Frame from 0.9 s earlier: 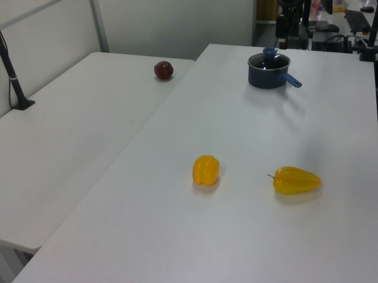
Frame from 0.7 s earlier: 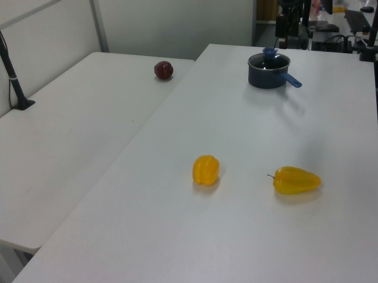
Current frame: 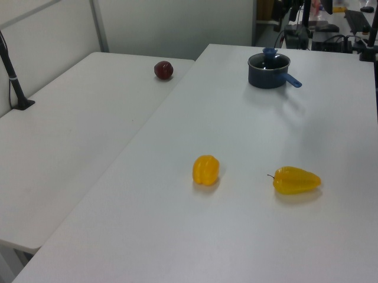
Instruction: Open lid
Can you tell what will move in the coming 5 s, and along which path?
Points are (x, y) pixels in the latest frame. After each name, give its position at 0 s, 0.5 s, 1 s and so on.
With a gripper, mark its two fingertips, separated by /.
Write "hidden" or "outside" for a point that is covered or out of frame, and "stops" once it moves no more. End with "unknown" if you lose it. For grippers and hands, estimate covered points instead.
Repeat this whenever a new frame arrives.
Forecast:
glass lid with blue knob: (269, 60) (269, 60) (269, 60) (269, 60) (269, 60) (268, 60) (268, 59) (265, 51) (242, 77) (227, 113) (220, 127)
gripper: (292, 22)/(277, 32) (295, 14)/(277, 20) (294, 24)/(276, 29) (285, 38)/(268, 42) (279, 47)/(262, 51) (275, 51)/(263, 54) (274, 51)/(263, 54) (274, 37)/(263, 40) (244, 65)/(234, 69) (231, 102)/(223, 109) (222, 116)/(215, 123)

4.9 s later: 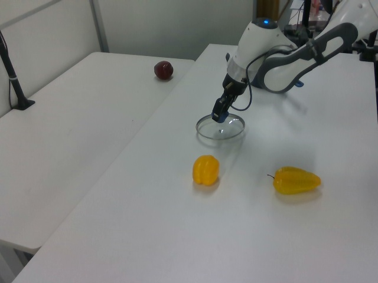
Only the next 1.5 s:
gripper: (223, 113)/(215, 119) (222, 118)/(215, 125) (230, 102)/(219, 114) (269, 60)/(259, 73)

